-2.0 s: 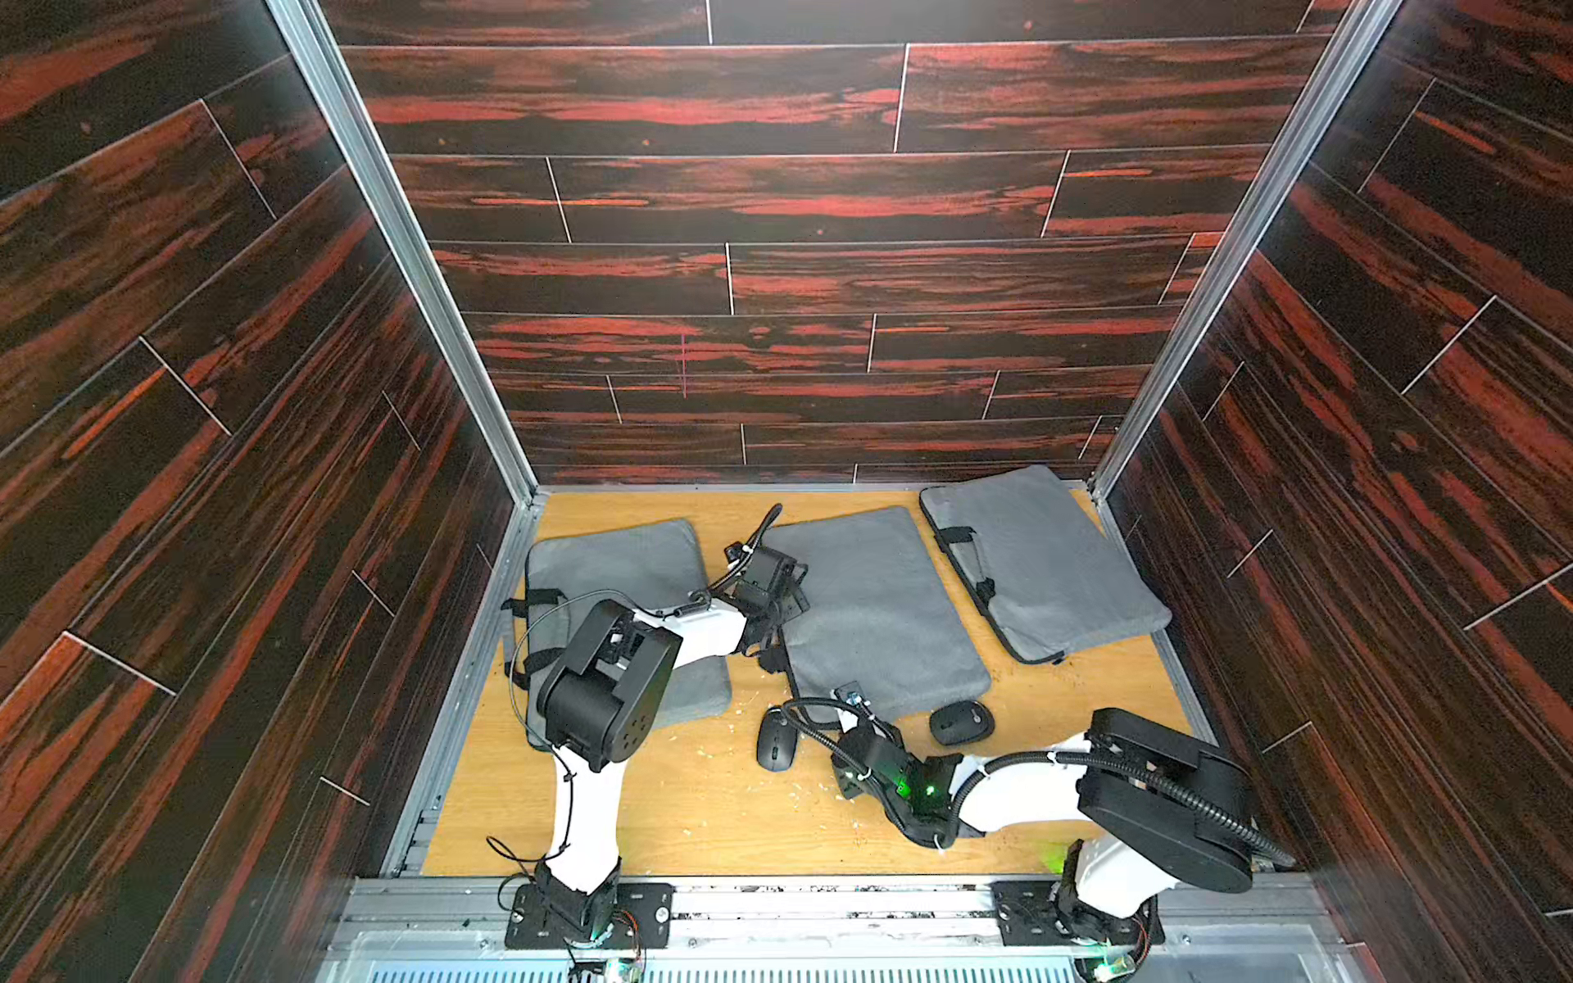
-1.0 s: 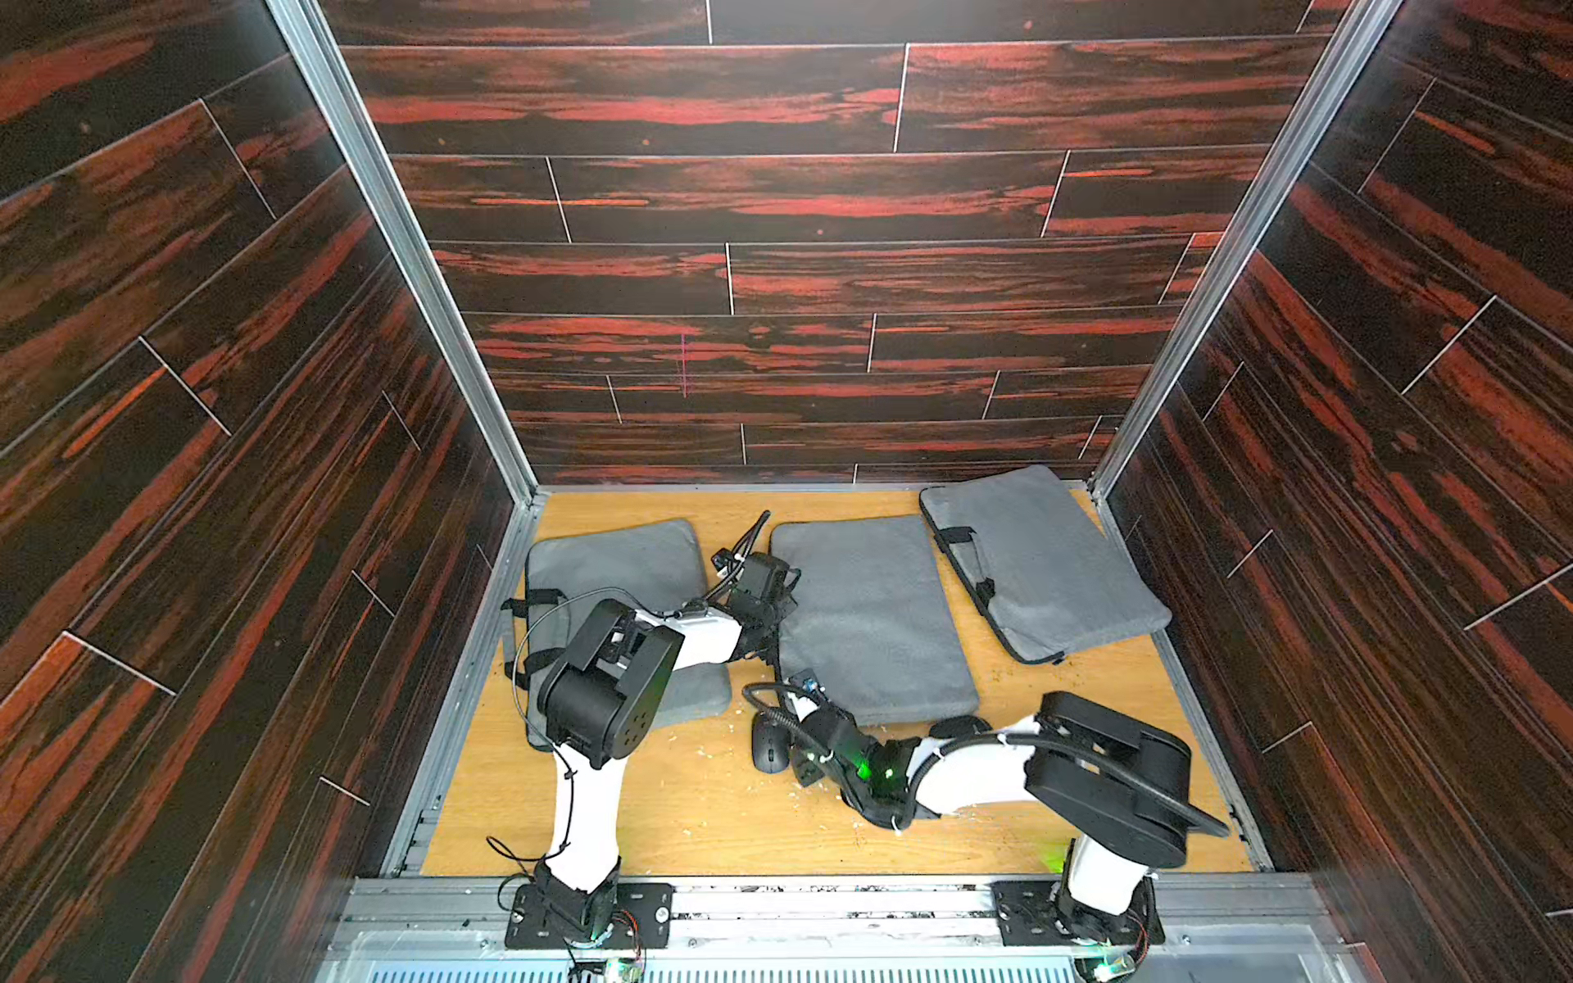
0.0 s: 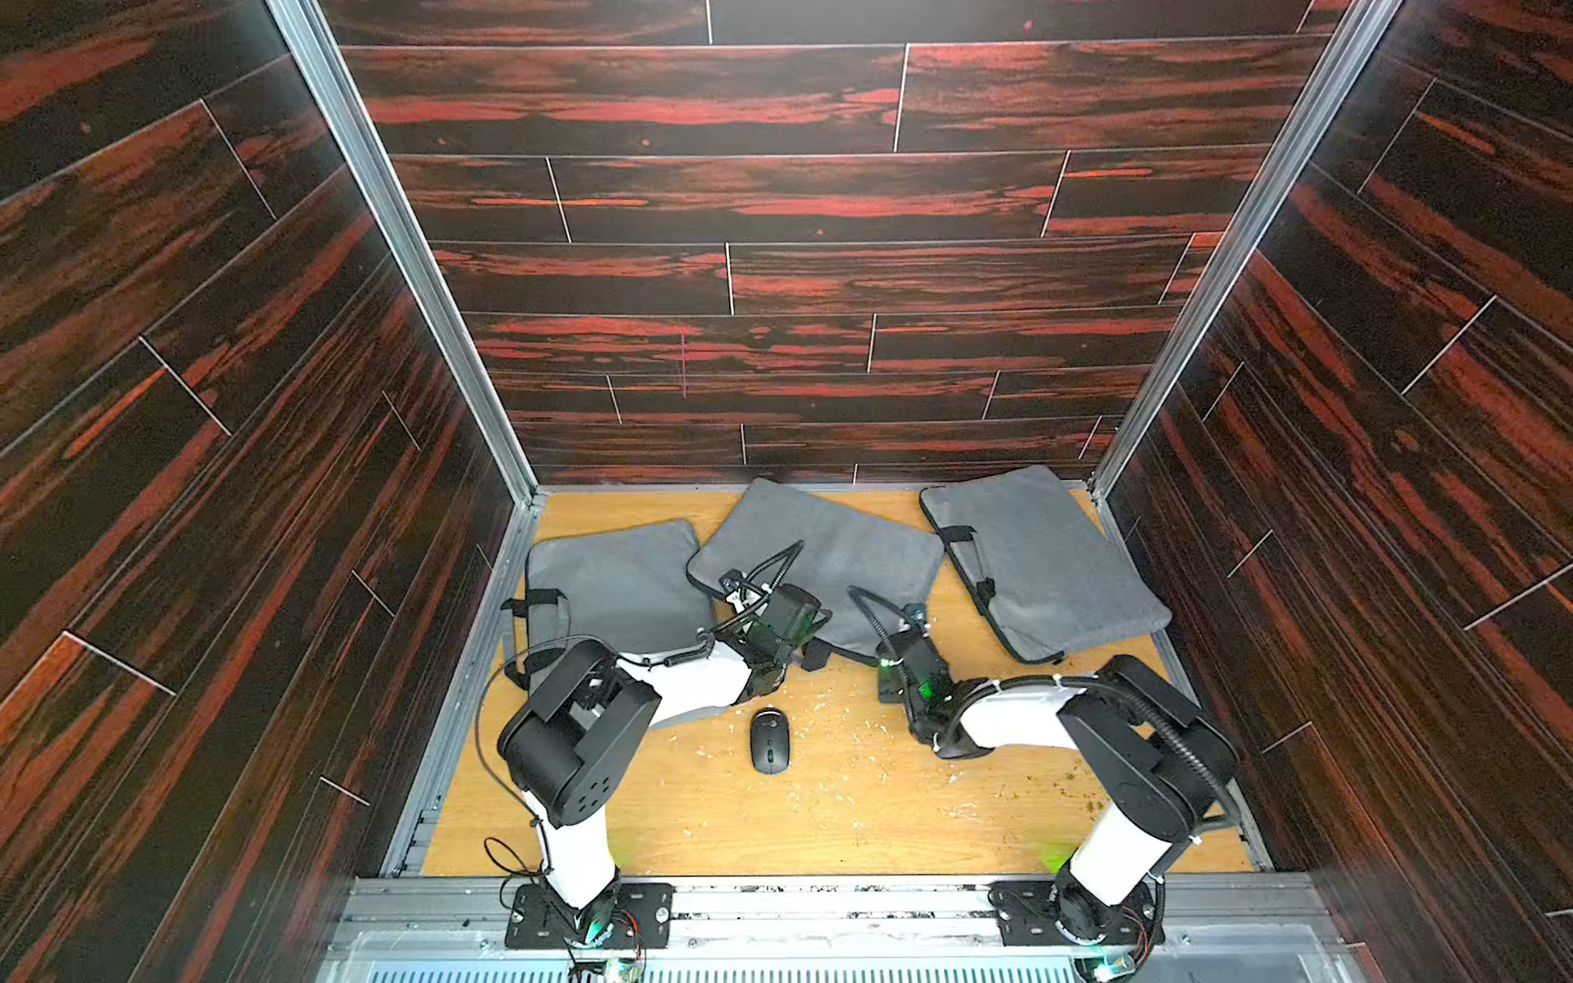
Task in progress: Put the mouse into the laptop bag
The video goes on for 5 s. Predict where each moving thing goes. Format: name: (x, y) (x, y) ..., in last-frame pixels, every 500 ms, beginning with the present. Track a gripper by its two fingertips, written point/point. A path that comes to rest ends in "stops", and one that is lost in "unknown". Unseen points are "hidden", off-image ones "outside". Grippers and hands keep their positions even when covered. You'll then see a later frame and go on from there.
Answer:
grey laptop bag with black handle: (818, 568) (828, 575) (839, 584) (843, 582) (844, 582) (831, 577) (801, 573) (786, 583) stops
robot's left gripper: (765, 628)/(793, 609) (681, 603)/(716, 570) (703, 600)/(737, 572) (728, 591)/(728, 591) (732, 602)/(732, 602) (748, 625)/(748, 625) (741, 640)/(760, 626) (691, 631)/(735, 592) (686, 629)/(729, 589) (675, 631)/(718, 589) (663, 638)/(700, 600)
robot's right gripper: (900, 661)/(901, 662) (930, 658)/(932, 658) (950, 658)/(951, 659) (942, 673)/(944, 673) (882, 669)/(883, 669) (868, 646)/(870, 646) (850, 618)/(852, 618) (846, 637)/(848, 636) (842, 634)/(843, 634) (839, 637)/(840, 636) (836, 651)/(838, 651)

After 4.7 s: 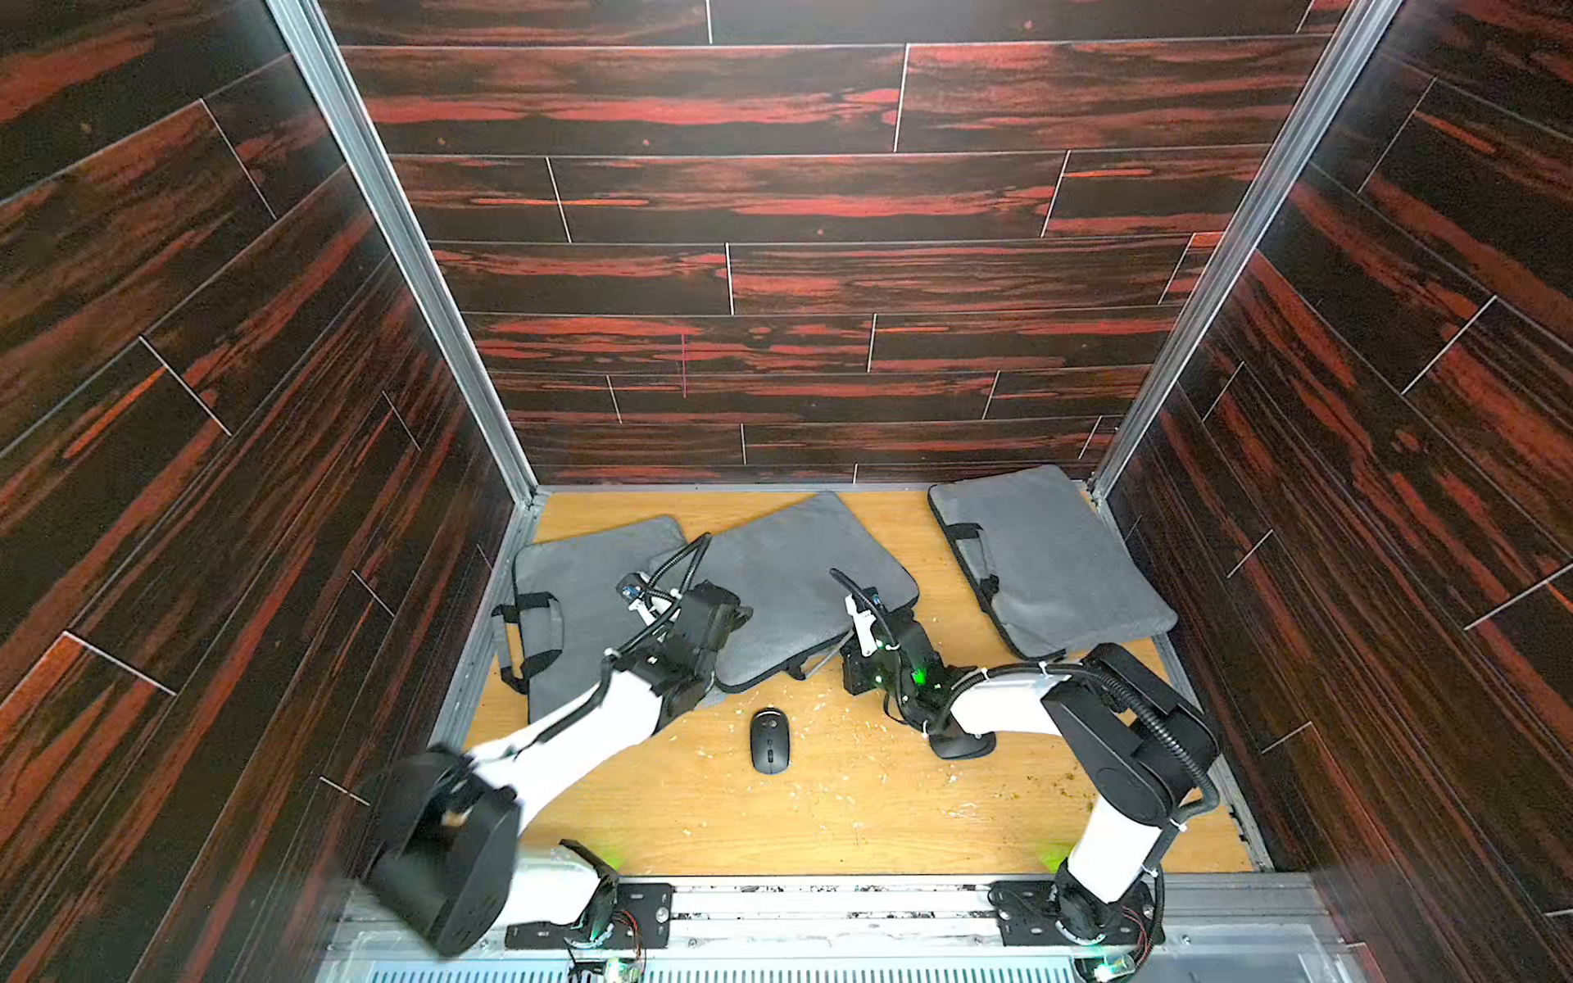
grey laptop bag with black handle: (791, 585) (795, 587) (799, 593) (794, 581) (785, 560) (795, 561) (818, 565) (814, 562) (810, 560) stops
robot's left gripper: (667, 630)/(709, 590) (672, 628)/(703, 595) (689, 616)/(691, 614) (678, 638)/(693, 620) (665, 636)/(703, 594) (690, 626)/(729, 591) (717, 605)/(720, 603) (715, 605)/(717, 602) (716, 613)/(723, 606) (713, 628)/(752, 591) (728, 609)/(730, 606)
robot's right gripper: (840, 649)/(842, 648) (834, 652)/(835, 652) (770, 681)/(771, 680) (779, 666)/(780, 665) (855, 627)/(856, 627) (855, 627)/(856, 627) (852, 655)/(853, 655) (817, 687)/(818, 687) (851, 630)/(853, 630) (859, 625)/(860, 625) (864, 643)/(865, 643)

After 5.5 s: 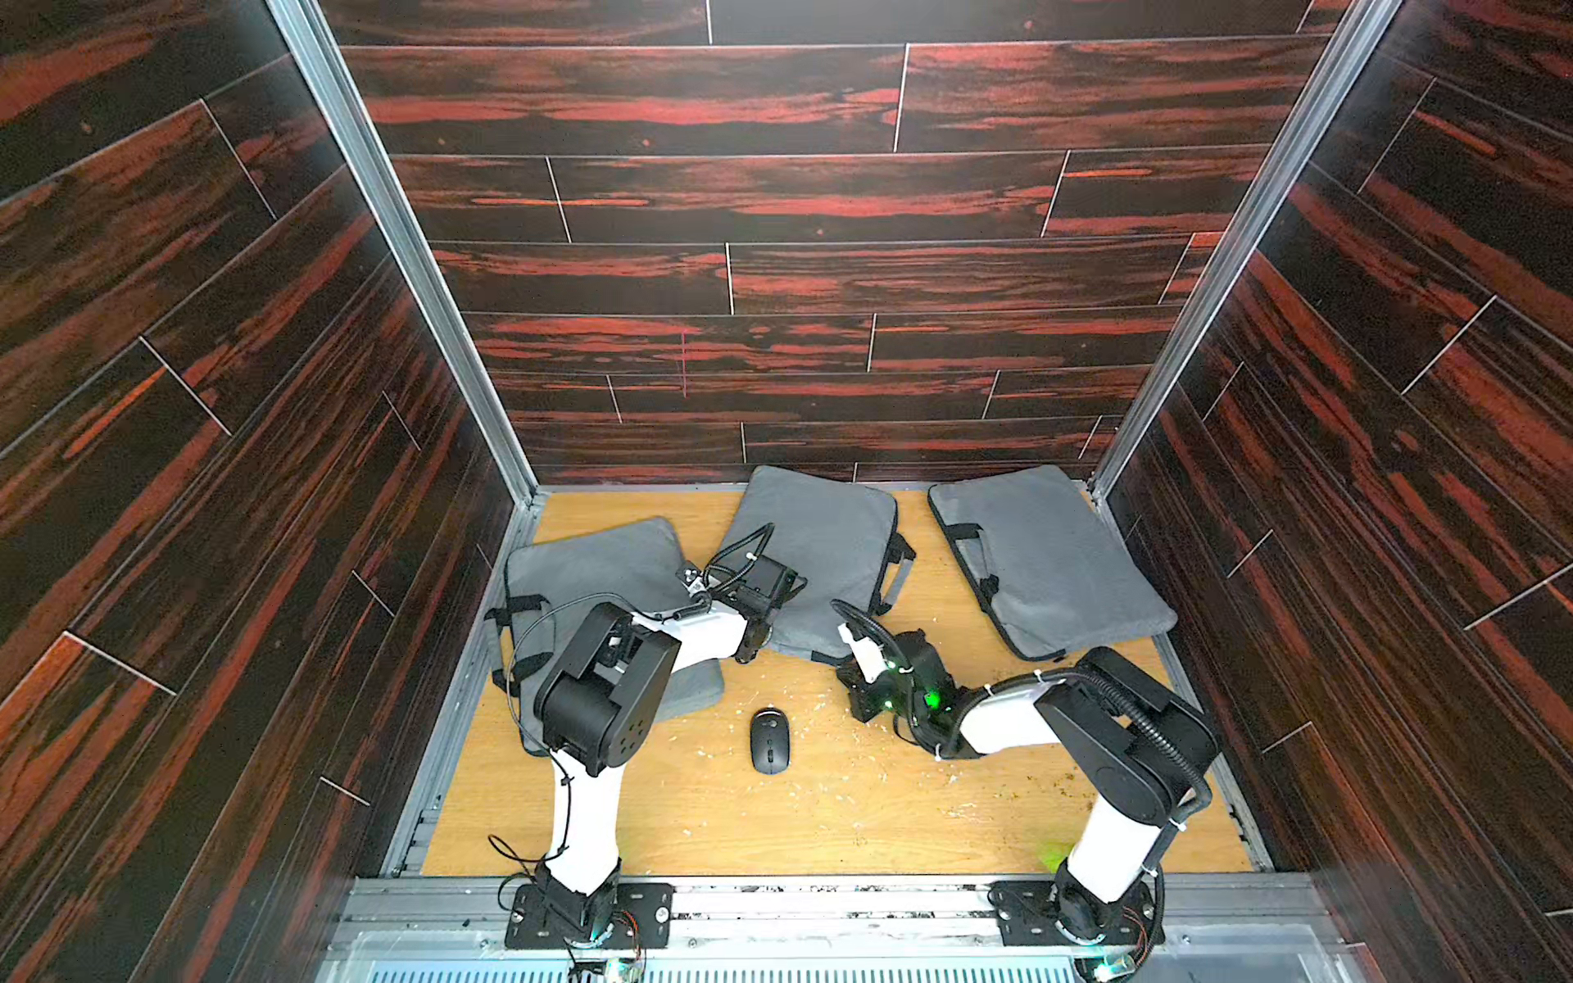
black computer mouse: (769, 740) (769, 740) (769, 740) (769, 740) (769, 740) (769, 740) (769, 740) (769, 740) (771, 740) (773, 740) (802, 728)
robot's left gripper: (724, 611)/(728, 607) (722, 636)/(750, 608) (718, 628)/(743, 605) (725, 620)/(727, 618) (667, 596)/(705, 569) (625, 610)/(664, 597) (651, 600)/(688, 590) (676, 588)/(687, 585) (690, 609)/(690, 609) (686, 638)/(731, 625) (670, 604)/(719, 580)
robot's right gripper: (836, 674)/(838, 673) (857, 650)/(858, 649) (869, 650)/(870, 650) (842, 659)/(844, 659) (809, 656)/(849, 651) (796, 665)/(819, 663) (794, 683)/(828, 684) (751, 724)/(803, 715) (741, 744)/(796, 732) (751, 728)/(791, 720) (764, 740)/(808, 729)

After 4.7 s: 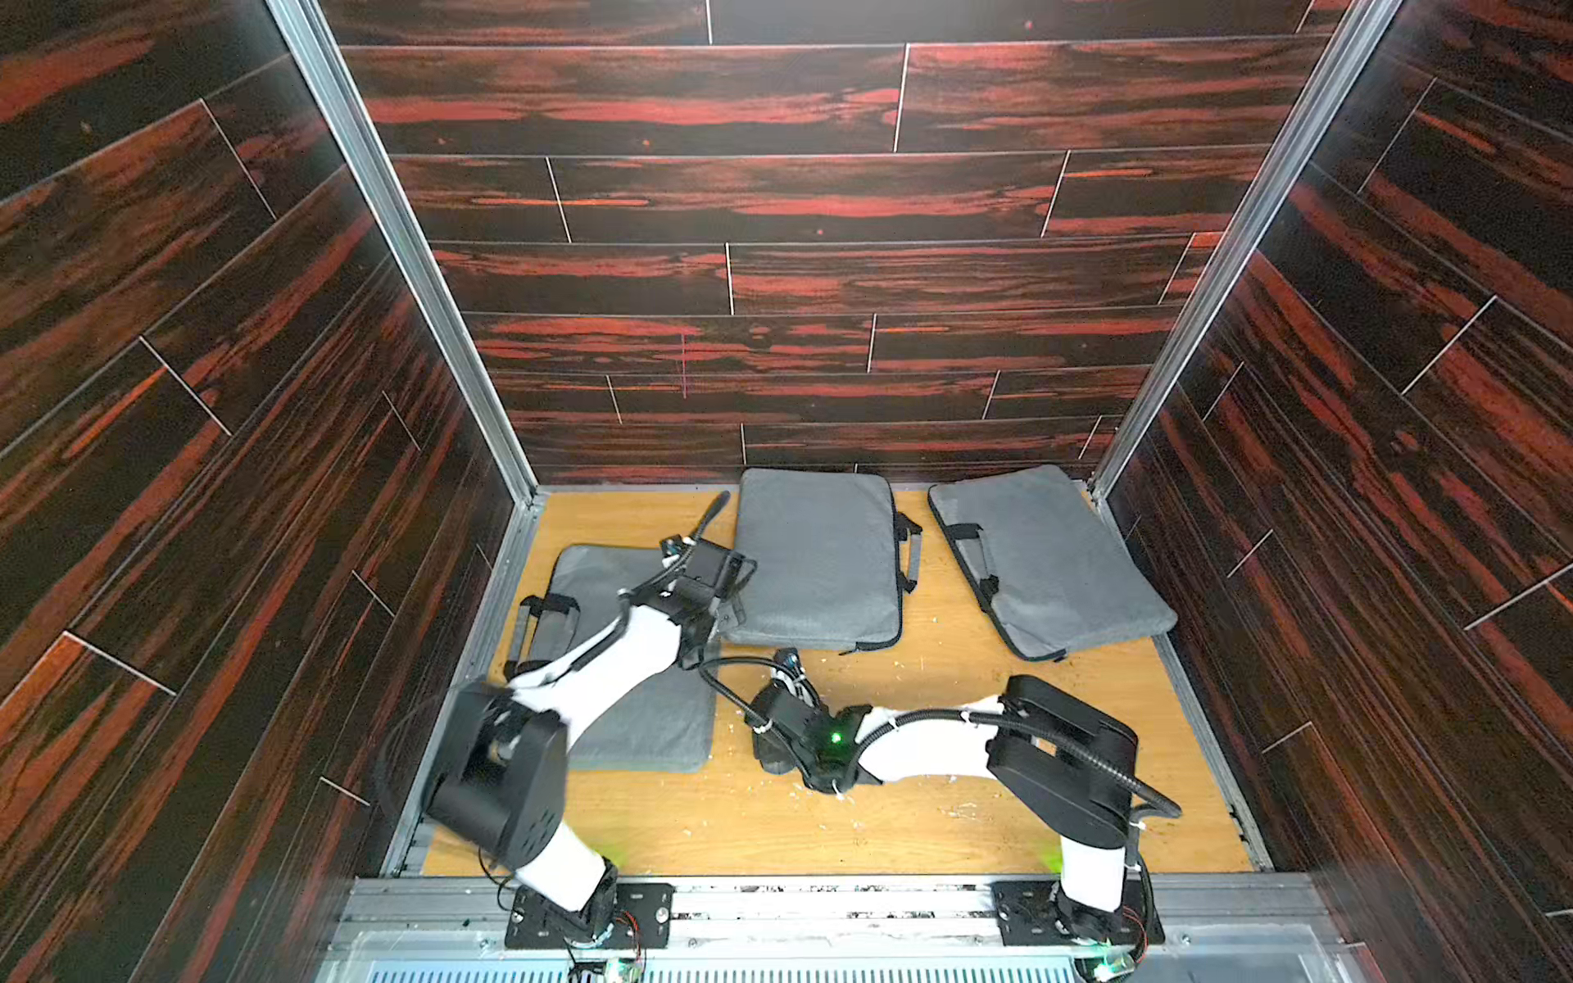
grey laptop bag with black handle: (816, 558) (816, 558) (816, 558) (816, 558) (814, 558) (811, 558) (816, 584) (824, 588) (836, 593) (848, 601) (850, 602)
black computer mouse: (774, 740) (820, 720) (866, 701) (967, 677) (983, 679) (981, 686) (977, 688) (980, 680) (967, 636) (950, 583) (929, 580)
robot's left gripper: (678, 621)/(726, 604) (669, 624)/(718, 599) (705, 612)/(752, 593) (824, 571)/(872, 573) (857, 579)/(897, 597) (872, 591)/(874, 592) (863, 630)/(875, 634) (876, 632)/(878, 633) (890, 608)/(893, 609) (895, 620)/(898, 620) (897, 621)/(900, 621)
robot's right gripper: (758, 725)/(796, 719) (768, 745)/(810, 734) (821, 730)/(858, 724) (961, 648)/(998, 661) (982, 663)/(1019, 678) (971, 671)/(1006, 686) (965, 676)/(999, 691) (966, 676)/(999, 692) (968, 601)/(996, 619) (939, 566)/(960, 583) (912, 560)/(939, 582)

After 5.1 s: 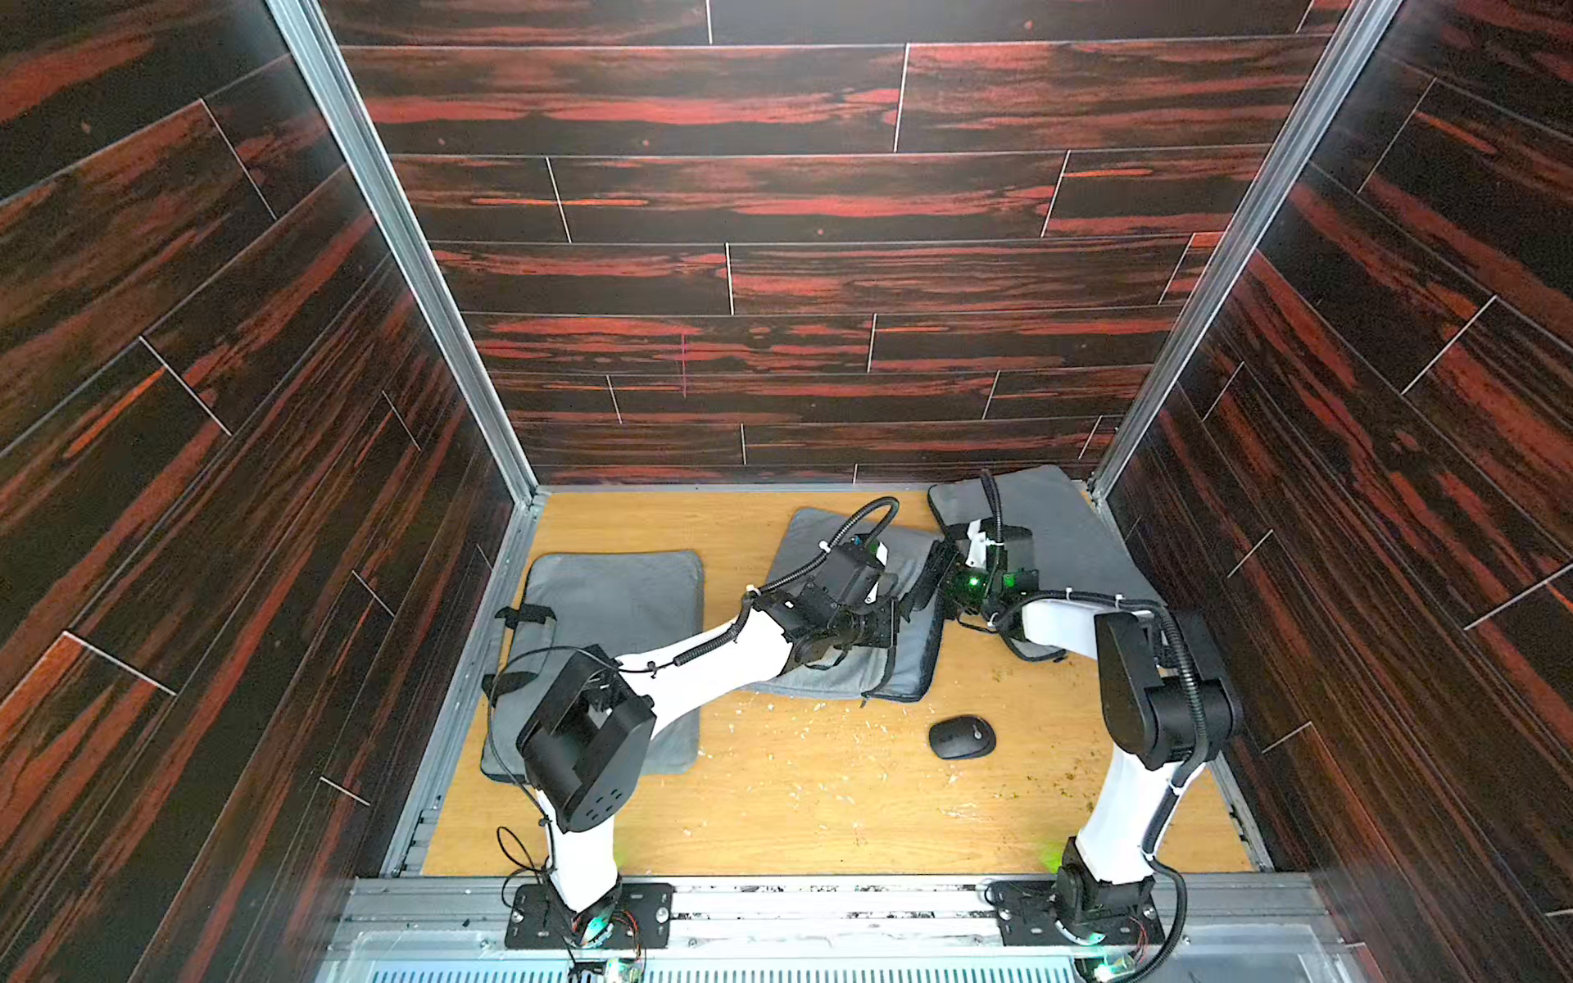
grey laptop bag with black handle: (850, 602) (850, 605) (850, 609) (848, 609) (839, 606) (825, 599) (818, 595) stops
robot's left gripper: (897, 620)/(900, 621) (894, 624)/(897, 624) (898, 634)/(901, 634) (854, 640)/(906, 641) (771, 649)/(826, 635) (745, 660)/(794, 633) (696, 641)/(745, 602) (650, 664)/(696, 620) (650, 668)/(694, 624) (654, 667)/(696, 623) (688, 671)/(726, 627)
robot's right gripper: (914, 561)/(938, 580) (931, 586)/(956, 605) (939, 596)/(964, 616) (939, 608)/(969, 631) (899, 614)/(924, 630) (866, 589)/(891, 601) (848, 625)/(898, 629) (823, 727)/(865, 721) (820, 714)/(854, 713) (822, 708)/(839, 708) (827, 708)/(829, 708)

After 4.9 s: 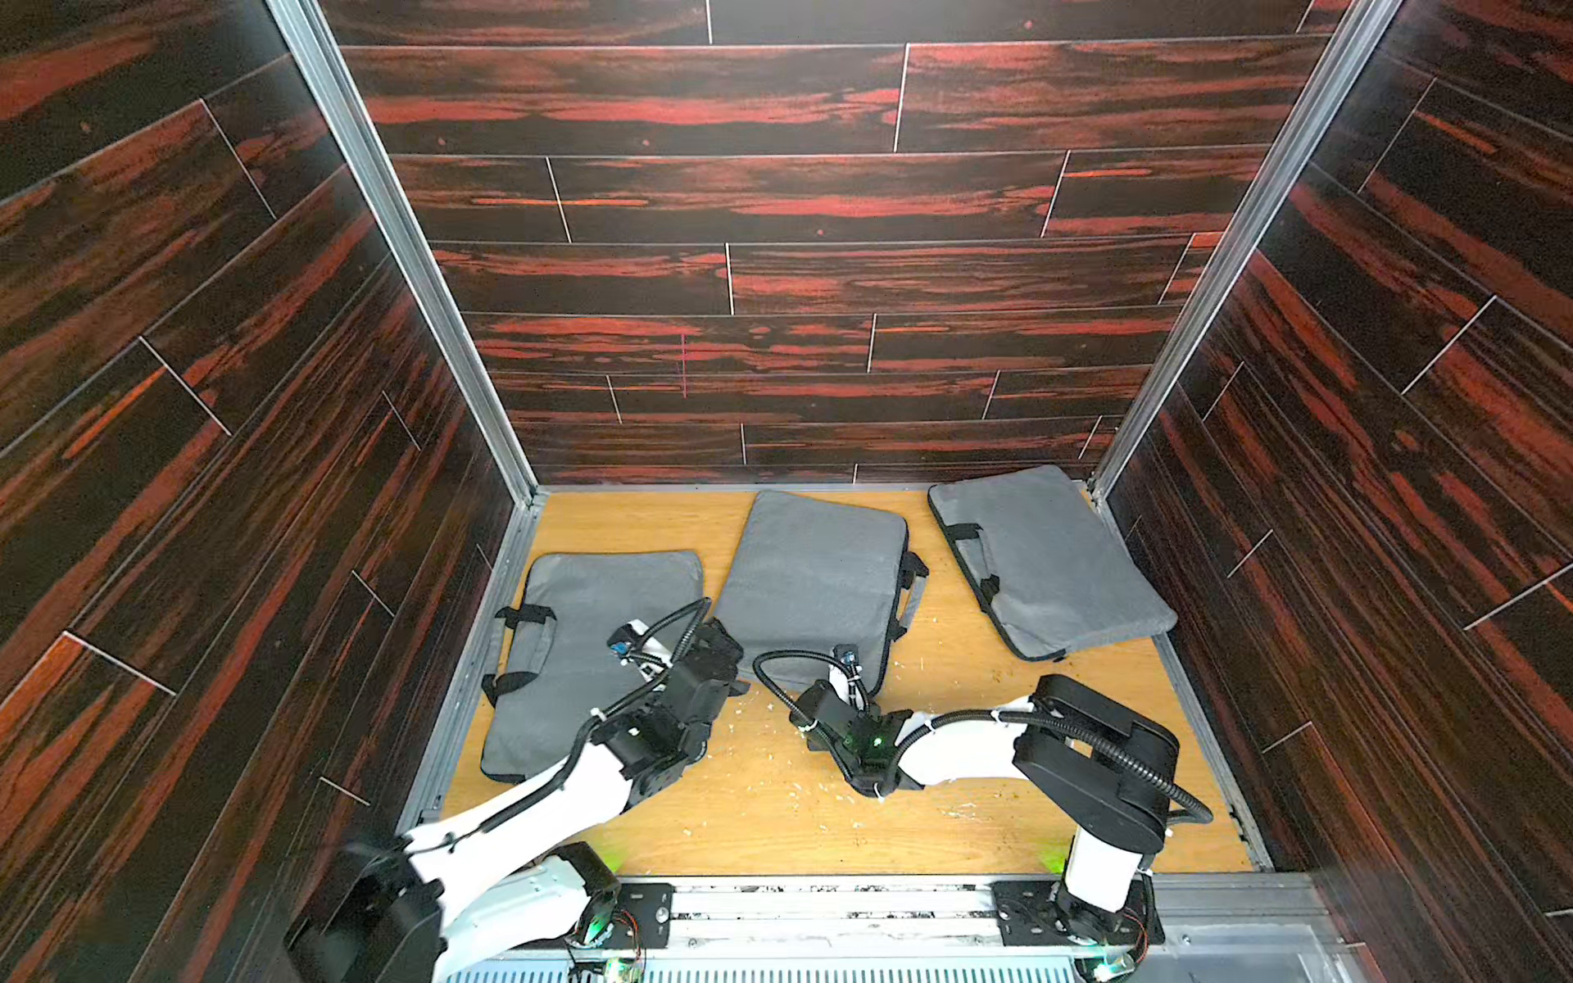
robot's left gripper: (677, 667)/(717, 624) (744, 699)/(776, 656) (775, 679)/(782, 669) (769, 657)/(771, 655) (759, 634)/(762, 632) (722, 634)/(768, 603) (740, 676)/(773, 636) (782, 663)/(790, 654) (785, 663)/(789, 659) (786, 661)/(790, 657) (747, 664)/(752, 661)
robot's right gripper: (827, 708)/(829, 708) (827, 718)/(828, 718) (825, 721)/(827, 721) (844, 724)/(846, 724) (849, 708)/(851, 708) (806, 683)/(808, 682) (796, 681)/(798, 681) (789, 692)/(791, 692) (820, 689)/(821, 689) (868, 666)/(869, 667) (901, 663)/(902, 664)

